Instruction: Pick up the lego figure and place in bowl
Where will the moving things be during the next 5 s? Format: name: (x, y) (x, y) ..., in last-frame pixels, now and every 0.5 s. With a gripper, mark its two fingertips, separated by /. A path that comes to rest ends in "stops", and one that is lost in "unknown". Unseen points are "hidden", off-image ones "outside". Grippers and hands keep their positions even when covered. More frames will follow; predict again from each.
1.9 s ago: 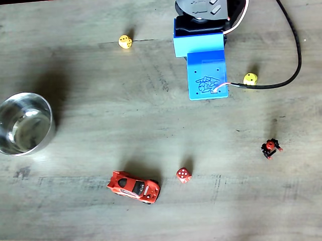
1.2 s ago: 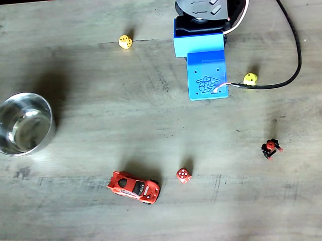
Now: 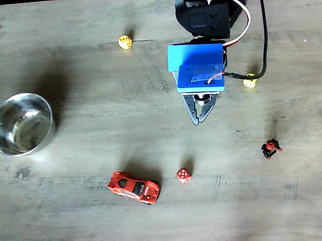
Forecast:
gripper: (196, 125)/(201, 122) (200, 150)/(205, 147) (204, 175)/(209, 172) (215, 179)/(220, 176) (217, 179)/(221, 176) (218, 178)/(222, 175) (218, 177)/(222, 175) (217, 177)/(221, 175) (216, 178)/(220, 175) (232, 172)/(236, 169) (252, 165)/(257, 161)

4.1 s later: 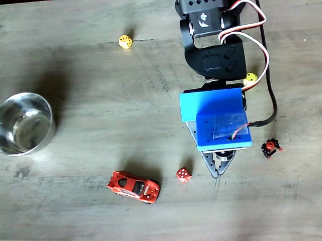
gripper: (215, 178)/(220, 175) (236, 171)/(240, 167) (256, 164)/(261, 160) (260, 160)/(268, 155) (253, 159)/(266, 153) (245, 158)/(264, 150) (243, 157)/(272, 148) (244, 156)/(283, 145) (248, 150)/(287, 138) (249, 148)/(287, 135) (247, 153)/(285, 140)

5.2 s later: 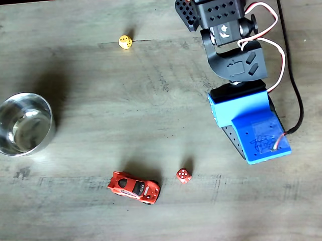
gripper: (247, 159)/(284, 146) (248, 161)/(285, 147) (251, 163)/(288, 149) (255, 167)/(292, 151) (257, 168)/(293, 152) (255, 166)/(291, 150) (255, 164)/(288, 150) (255, 164)/(284, 153) (255, 164)/(276, 156) (255, 164)/(269, 159) (255, 164)/(267, 160)

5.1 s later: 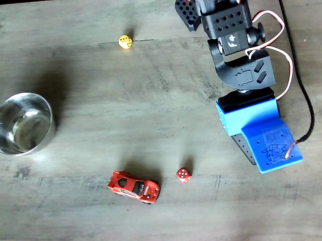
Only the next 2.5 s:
red and black lego figure: hidden hidden hidden (260, 160) (229, 167) (148, 156)
gripper: (255, 164)/(267, 160) (254, 165)/(266, 160) (254, 165)/(266, 160) (254, 165)/(265, 161) (223, 171)/(235, 169) (142, 157)/(154, 161)

